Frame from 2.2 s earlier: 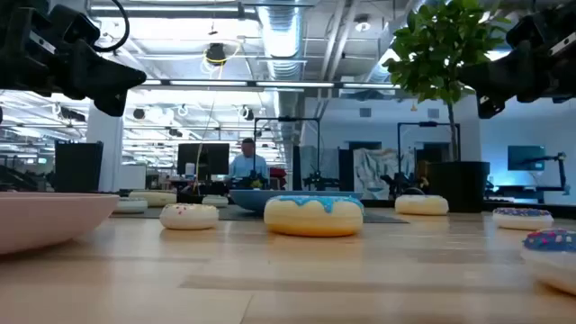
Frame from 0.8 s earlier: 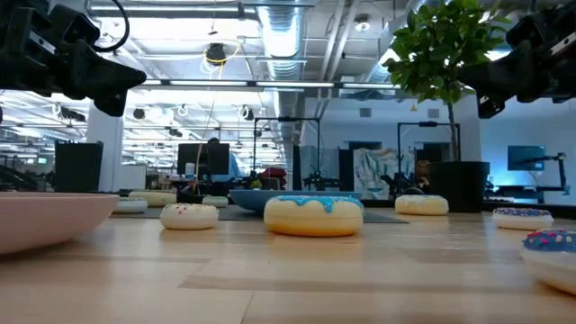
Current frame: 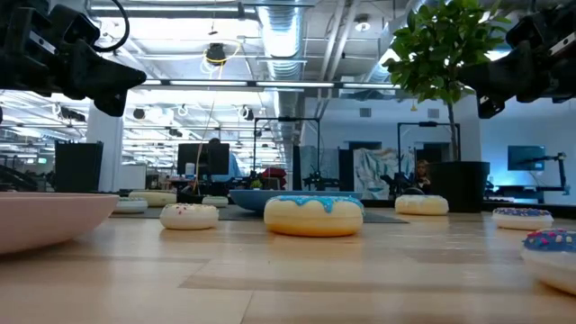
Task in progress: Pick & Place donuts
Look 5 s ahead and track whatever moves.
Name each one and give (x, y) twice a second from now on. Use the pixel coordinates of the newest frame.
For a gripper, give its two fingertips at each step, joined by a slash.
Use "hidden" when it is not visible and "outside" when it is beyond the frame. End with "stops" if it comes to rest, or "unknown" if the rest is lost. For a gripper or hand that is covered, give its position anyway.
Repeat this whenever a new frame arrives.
robot's right gripper: (455, 79)/(455, 79) (446, 41)/(446, 41) (380, 27)/(380, 27) (367, 85)/(367, 85) (433, 153)/(443, 154) (429, 174)/(467, 175) (421, 190)/(458, 192) (421, 200)/(457, 203) (417, 203)/(452, 206) (415, 217)/(451, 219) (415, 215)/(444, 217)

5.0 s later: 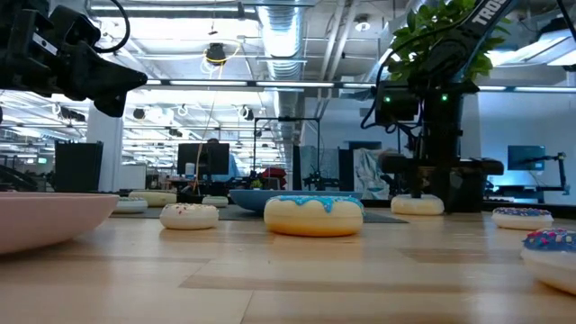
large white-iced donut: (418, 205) (415, 203) (356, 156) (296, 144) (278, 167) (277, 185) (276, 189) stops
robot's right gripper: (415, 215)/(444, 217) (416, 209)/(433, 211) (353, 162)/(365, 170) (284, 138)/(297, 145) (277, 190)/(292, 193) (278, 191)/(298, 195) (277, 191)/(301, 196) (280, 168)/(303, 174) (293, 118)/(311, 126) (365, 143)/(366, 144) (456, 127)/(456, 128)

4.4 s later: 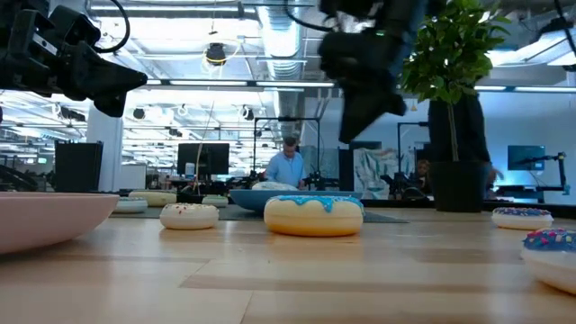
robot's left gripper: (145, 81)/(145, 81) (145, 81)/(145, 81) (145, 81)/(145, 81) (145, 81)/(145, 81) (145, 81)/(145, 81) (147, 82)/(147, 82) (173, 75)/(173, 75) (220, 86)/(220, 86) (226, 140)/(236, 138) (210, 186)/(223, 187) (212, 190)/(230, 192)
robot's right gripper: (344, 143)/(345, 143) (446, 128)/(446, 129) (479, 139)/(479, 139) (479, 153)/(479, 153) (477, 151)/(477, 151) (476, 150)/(476, 150) (469, 151)/(469, 151) (473, 133)/(473, 133) (467, 134)/(467, 134) (458, 133)/(458, 133) (453, 130)/(453, 130)

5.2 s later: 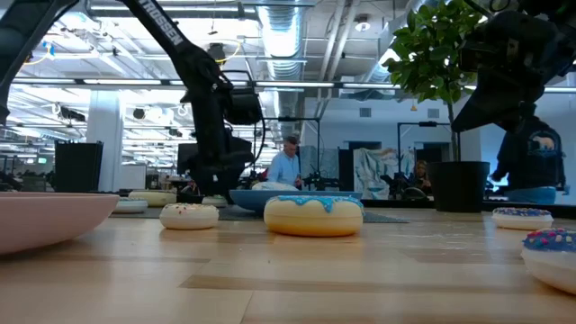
small pale donut: (215, 202) (215, 202) (215, 202) (203, 157) (192, 112) (111, 88) (2, 94) hidden hidden hidden hidden
pink plate: (49, 220) (49, 220) (49, 220) (49, 220) (49, 220) (49, 220) (48, 210) (46, 201) (45, 216) stops
robot's left gripper: (212, 202)/(230, 204) (210, 205)/(227, 208) (211, 206)/(225, 208) (207, 186)/(220, 190) (213, 131)/(232, 127) (128, 101)/(161, 85) outside outside outside outside outside/(1, 89)

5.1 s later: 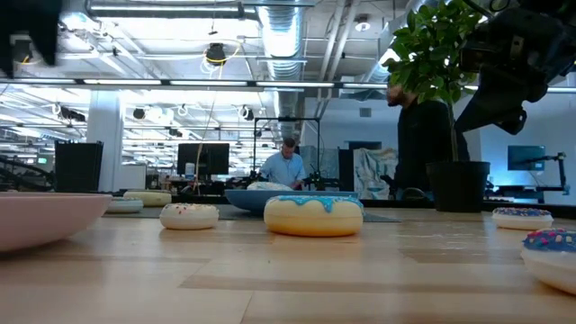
small white donut with sprinkles: (189, 216) (189, 216) (189, 216) (189, 216) (189, 216) (189, 216) (190, 216) (186, 199) (164, 148) (79, 107) hidden
robot's left gripper: (14, 81)/(52, 73) (197, 158)/(222, 153) (202, 187)/(230, 189) (199, 185)/(235, 191) (173, 221)/(214, 228) (174, 223)/(208, 228) (177, 224)/(204, 228) (174, 219)/(202, 222) (162, 153)/(184, 156) (67, 119)/(76, 123) outside
robot's right gripper: (456, 130)/(456, 130) (456, 131)/(456, 131) (467, 139)/(467, 139) (469, 139)/(469, 139) (469, 139)/(469, 139) (469, 139)/(469, 139) (469, 139)/(469, 139) (469, 139)/(469, 139) (469, 139)/(469, 139) (465, 135)/(465, 135) (454, 122)/(454, 122)

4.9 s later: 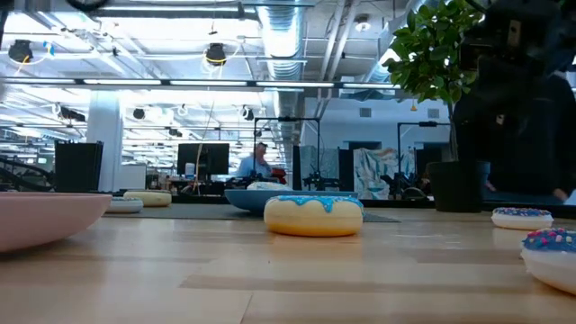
robot's left gripper: outside outside outside outside outside outside/(29, 67) (277, 113)/(304, 103) (269, 138)/(276, 133) (222, 146)/(227, 139) (162, 164)/(172, 163) (141, 180)/(152, 181)
robot's right gripper: (454, 122)/(454, 122) (454, 122)/(454, 122) (451, 122)/(451, 122) (451, 122)/(451, 122) (449, 123)/(449, 123) (452, 122)/(452, 122) (456, 122)/(456, 122) (445, 124)/(445, 124) (431, 128)/(431, 128) (427, 131)/(427, 131) (425, 133)/(425, 133)

